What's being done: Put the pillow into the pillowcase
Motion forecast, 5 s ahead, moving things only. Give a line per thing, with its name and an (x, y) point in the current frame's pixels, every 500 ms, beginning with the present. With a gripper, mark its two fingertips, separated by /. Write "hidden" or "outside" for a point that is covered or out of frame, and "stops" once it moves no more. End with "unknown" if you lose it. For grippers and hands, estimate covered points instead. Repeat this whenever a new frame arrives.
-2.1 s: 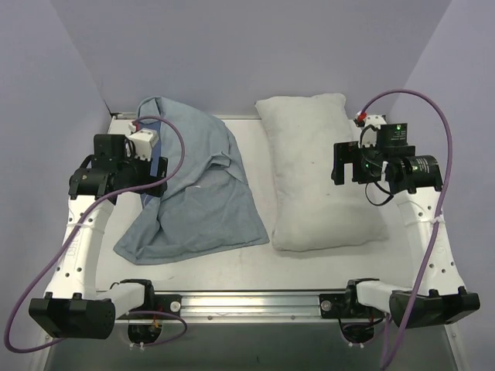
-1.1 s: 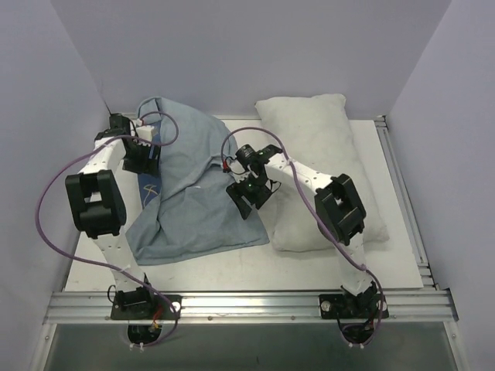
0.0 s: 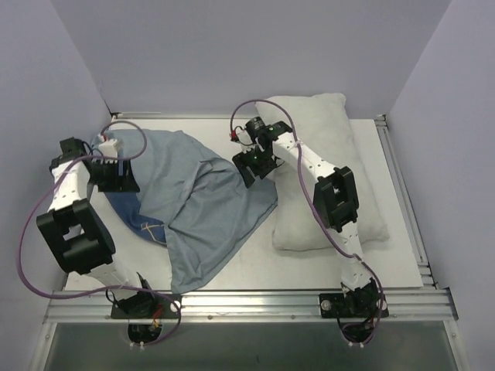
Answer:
blue pillowcase: (186, 198) (186, 198) (186, 198) (185, 198) (179, 206) (179, 207) (183, 206) (187, 200) (188, 194) stops
white pillow: (319, 176) (319, 176) (319, 176) (319, 176) (319, 176) (319, 176) (319, 176) (321, 176) (329, 180) (351, 195) (361, 186)
robot's left gripper: (125, 190)/(140, 190) (140, 198)/(150, 202) (137, 209)/(145, 213) (135, 217)/(135, 217) (109, 256)/(115, 259) (141, 182)/(157, 194) (170, 169)/(174, 170) (143, 153)/(156, 152) (142, 139)/(163, 141) (147, 162)/(167, 164) (149, 160)/(169, 163)
robot's right gripper: (247, 188)/(260, 179) (236, 196)/(247, 190) (237, 195)/(249, 190) (240, 193)/(250, 189) (249, 187)/(259, 182) (246, 187)/(259, 179) (242, 218)/(251, 211) (261, 180)/(279, 168) (307, 160)/(334, 155) (360, 179)/(385, 163) (343, 126)/(371, 122)

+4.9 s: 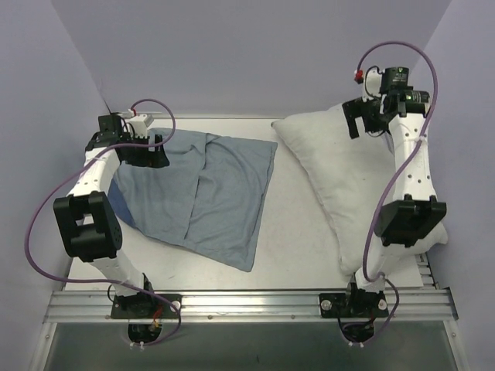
white pillow: (361, 186) (360, 187) (348, 202) (349, 215) (350, 217) (349, 217) (349, 217) (342, 213) (296, 189) (280, 210) (277, 224)
robot's left gripper: (149, 161)/(169, 163) (144, 158)/(164, 161) (156, 164)/(171, 166) (194, 184)/(202, 187) (189, 186)/(194, 188) (186, 184)/(186, 184) (192, 185)/(192, 185) (196, 178)/(196, 178) (193, 169)/(193, 169) (185, 163)/(185, 163) (185, 160)/(185, 160)
robot's right gripper: (351, 135)/(381, 126) (327, 154)/(348, 152) (314, 171)/(315, 169) (318, 199)/(319, 197) (317, 199)/(319, 197) (310, 198)/(324, 183) (304, 188)/(313, 170) (300, 178)/(301, 176) (262, 147)/(263, 145) (248, 191)/(249, 189) (239, 216)/(238, 214)

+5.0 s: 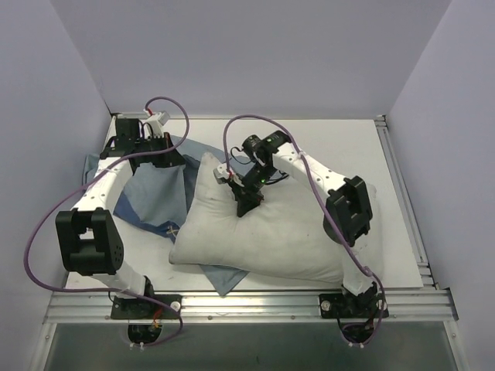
blue pillowcase: (189, 203) (189, 204) (189, 204) (188, 203) (188, 191) (191, 173) stops
white pillow: (277, 225) (275, 223) (275, 223) (275, 221) (279, 212) (289, 200) (287, 198) (283, 192) stops
robot's left gripper: (186, 160)/(186, 160) (187, 162)/(187, 162) (188, 162)/(188, 162) (191, 161)/(191, 161) (200, 177)/(200, 177) (187, 191)/(187, 191) (181, 199)/(181, 199) (183, 194)/(183, 194) (182, 188)/(182, 188) (175, 186)/(176, 186) (158, 188)/(168, 200)
robot's right gripper: (238, 217)/(237, 214) (241, 207)/(241, 193) (216, 177)/(229, 165) (221, 185)/(222, 184) (229, 165)/(230, 164) (243, 145)/(245, 145) (245, 135)/(247, 136) (246, 133)/(258, 135) (235, 184)/(243, 160) (204, 210)/(206, 183) (208, 179)/(209, 177)

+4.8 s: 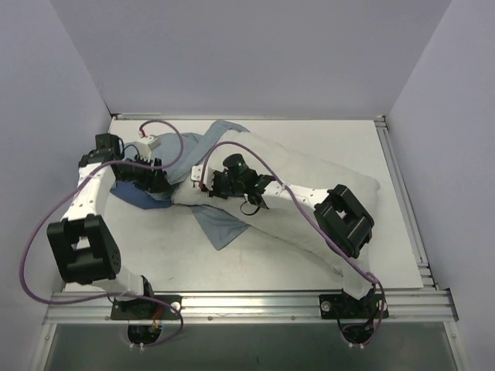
blue pillowcase: (188, 174) (188, 172) (188, 171) (189, 181) (199, 175) (200, 174) (200, 174) (205, 178) (209, 186) (210, 189) (208, 191)
white pillow: (281, 196) (287, 192) (288, 191) (288, 192) (299, 204) (301, 206) stops
robot's left gripper: (163, 184)/(172, 188) (201, 221)/(200, 243) (219, 214)/(217, 223) (228, 248)/(228, 248) (204, 207)/(208, 219) (188, 189)/(197, 194) (192, 180)/(195, 182) (206, 172)/(206, 172) (217, 204)/(217, 204) (228, 131)/(243, 143) (238, 132)/(249, 138)
robot's right gripper: (205, 188)/(205, 186) (215, 174)/(216, 172) (216, 172)/(217, 170) (215, 152)/(216, 150) (224, 185)/(225, 184) (226, 183)/(227, 182) (227, 182)/(228, 181) (225, 175)/(226, 174) (235, 192)/(244, 188) (292, 116)/(313, 113) (273, 156)/(285, 158)

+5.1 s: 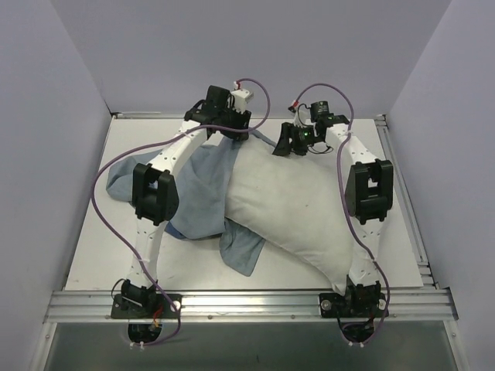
blue pillowcase: (208, 192) (204, 196) (207, 193) (208, 184) (207, 185) (202, 183) (204, 178) (205, 174) (203, 173) (189, 188) (180, 199)
white pillow: (302, 206) (300, 210) (302, 211) (306, 208) (305, 208) (293, 212) (292, 212) (291, 212) (290, 213) stops
robot's left gripper: (239, 133)/(248, 138) (252, 139)/(252, 139) (268, 141)/(268, 141) (219, 121)/(230, 125) (244, 134)/(251, 138) (262, 133)/(262, 133) (241, 145)/(255, 151) (200, 198)/(208, 224) (214, 244)/(211, 268) (267, 249)/(267, 249) (246, 214)/(248, 232)
robot's right gripper: (273, 157)/(281, 158) (267, 156)/(268, 156) (266, 147)/(268, 147) (278, 145)/(293, 146) (280, 163)/(286, 164) (264, 163)/(265, 162) (270, 141)/(284, 142) (245, 204)/(260, 184) (249, 210)/(250, 208) (240, 190)/(242, 190) (245, 227)/(250, 225)

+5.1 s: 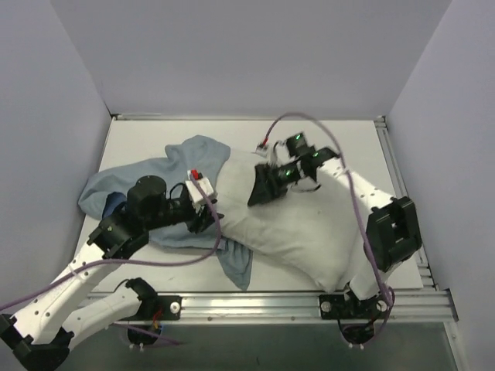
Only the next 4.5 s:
blue pillowcase: (179, 201) (211, 183) (260, 169) (285, 176) (283, 172) (281, 167) (275, 159) (287, 160) (279, 162) (271, 168)
white pillow: (288, 213) (259, 219) (229, 219) (228, 210) (228, 207) (228, 204) (218, 182) (206, 174) (193, 192) (193, 199)
robot's left gripper: (219, 201)/(226, 214) (214, 211)/(218, 213) (218, 145)/(231, 155) (267, 178)/(272, 203) (278, 202)/(278, 205) (274, 184)/(274, 184) (259, 148)/(259, 148) (248, 138)/(248, 138) (233, 167)/(233, 167) (247, 174)/(247, 174)
robot's right gripper: (249, 203)/(259, 200) (290, 198)/(293, 198) (270, 190)/(276, 190) (317, 194)/(329, 195) (327, 212)/(346, 218) (315, 206)/(331, 215) (272, 188)/(274, 188) (268, 178)/(270, 178) (251, 185)/(254, 185) (285, 158)/(297, 155)

